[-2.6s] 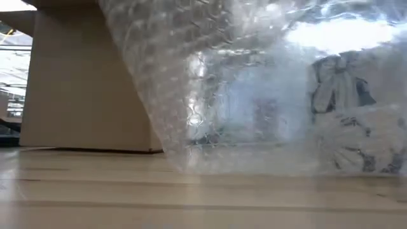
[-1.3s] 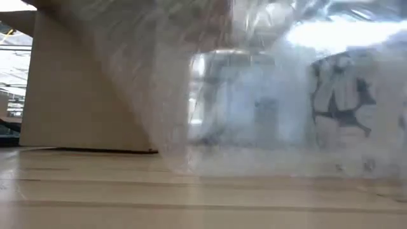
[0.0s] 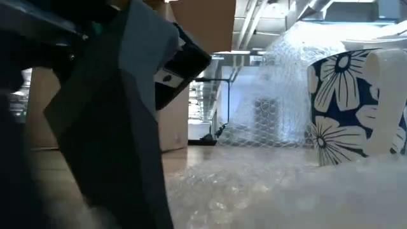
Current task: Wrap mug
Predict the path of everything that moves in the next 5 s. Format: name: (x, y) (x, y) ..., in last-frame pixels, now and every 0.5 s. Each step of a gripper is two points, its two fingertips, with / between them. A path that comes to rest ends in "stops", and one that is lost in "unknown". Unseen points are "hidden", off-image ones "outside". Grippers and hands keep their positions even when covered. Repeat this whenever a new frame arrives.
blue and white floral mug: (361, 111) (361, 111) (361, 111) (359, 112) (355, 113) (351, 113) (351, 113) (356, 111) (361, 109) (346, 112) (346, 114)
clear bubble wrap sheet: (299, 149) (310, 99) (318, 87) (319, 91) (322, 97) (324, 102) (324, 103) (322, 103) (318, 97) (321, 110) (312, 101)
left gripper: (156, 228)/(165, 228) (197, 156)/(207, 146) outside outside outside (286, 36)/(296, 31) (276, 41)/(287, 37) outside outside outside outside
right gripper: outside outside outside outside outside outside (356, 43)/(365, 43) (353, 63)/(362, 63) (347, 57)/(356, 57) (337, 105)/(347, 105) (321, 48)/(329, 49)

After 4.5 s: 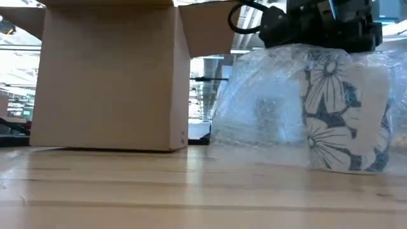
blue and white floral mug: (346, 112) (346, 114) (339, 115) (333, 116) (328, 117) (327, 118) (328, 118) (334, 118) (340, 118) stops
clear bubble wrap sheet: (321, 110) (312, 101) (314, 105) (316, 110) (318, 113) (318, 113) (322, 115) (331, 118) (335, 118) stops
right gripper: (337, 105)/(347, 105) (321, 48)/(329, 49) (321, 55)/(330, 55) (320, 62)/(330, 62) (316, 61)/(326, 61) (307, 49)/(314, 48) (304, 77)/(314, 77) (313, 82)/(321, 82) (295, 32)/(301, 32) (332, 102)/(342, 102) (331, 64)/(339, 64)

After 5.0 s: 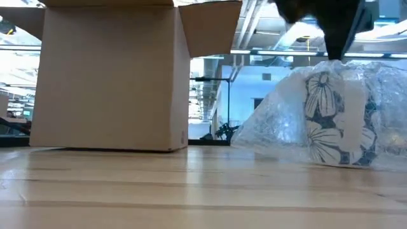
blue and white floral mug: (342, 118) (339, 118) (336, 117) (341, 117) (344, 117) (343, 117) (340, 118) (339, 118) (339, 118) (344, 116) (356, 112)
clear bubble wrap sheet: (336, 117) (335, 117) (333, 116) (334, 116) (335, 116) (334, 116) (334, 116) (333, 116) (333, 116) (339, 115) (351, 110)
left gripper: outside outside outside outside outside outside outside outside outside (291, 43)/(308, 27) (293, 67)/(308, 59)
right gripper: (331, 64)/(339, 64) (334, 86)/(343, 86) (329, 95)/(338, 95) (340, 83)/(349, 83) (348, 80)/(356, 80) outside outside outside outside outside outside

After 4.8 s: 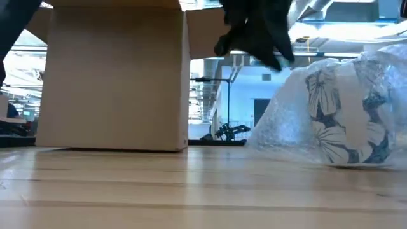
blue and white floral mug: (351, 113) (365, 109) (376, 107) (388, 107) (394, 106) (392, 105) (392, 105) (404, 99) (396, 108) stops
clear bubble wrap sheet: (347, 112) (358, 108) (366, 106) (374, 106) (378, 106) (378, 105) (379, 105) (382, 101) (375, 108) stops
open cardboard box: (116, 74) (119, 76) (121, 76) (125, 77) stops
left gripper: (279, 71)/(293, 62) (315, 62)/(332, 53) (336, 57)/(356, 47) (378, 60)/(397, 51) (378, 56)/(402, 42) (373, 51)/(396, 37) (377, 50)/(400, 37) outside (279, 88)/(287, 83) (205, 62)/(213, 60) (230, 34)/(238, 30)
right gripper: outside outside outside outside outside outside outside outside (396, 67)/(406, 67) (389, 73)/(402, 73) outside

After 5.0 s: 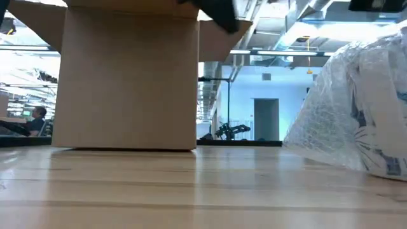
blue and white floral mug: (398, 108) (398, 108) (396, 108) (394, 108) (392, 108) (394, 109) (394, 111) (391, 111) (390, 111) (392, 112) (393, 113)
left gripper: (230, 34)/(238, 30) (236, 22)/(242, 18) outside outside outside outside outside outside outside outside outside
right gripper: outside outside outside outside (369, 83)/(385, 80) outside (394, 99)/(404, 99) (384, 63)/(393, 63) (376, 72)/(387, 72) (378, 62)/(389, 61) (378, 72)/(390, 71)

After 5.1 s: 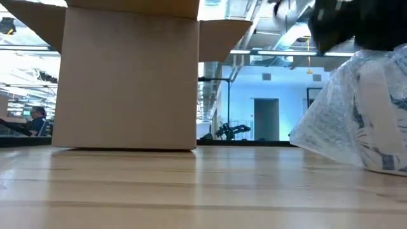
blue and white floral mug: (393, 113) (387, 113) (387, 113) (385, 114) (379, 114) (379, 104) (380, 57) (365, 0) hidden hidden hidden
clear bubble wrap sheet: (378, 112) (372, 113) (372, 113) (371, 113) (368, 113) (368, 105) (373, 65) (359, 10) (340, 0) hidden hidden
open cardboard box: (128, 78) (128, 78) (128, 78) (128, 78) (128, 78) (128, 78) (128, 78) (128, 78) (128, 80) (173, 69) (218, 59)
right gripper: (378, 80)/(390, 80) (369, 73)/(382, 73) outside (382, 99)/(394, 99) outside (380, 59)/(397, 58) (378, 13)/(393, 13) outside outside outside outside

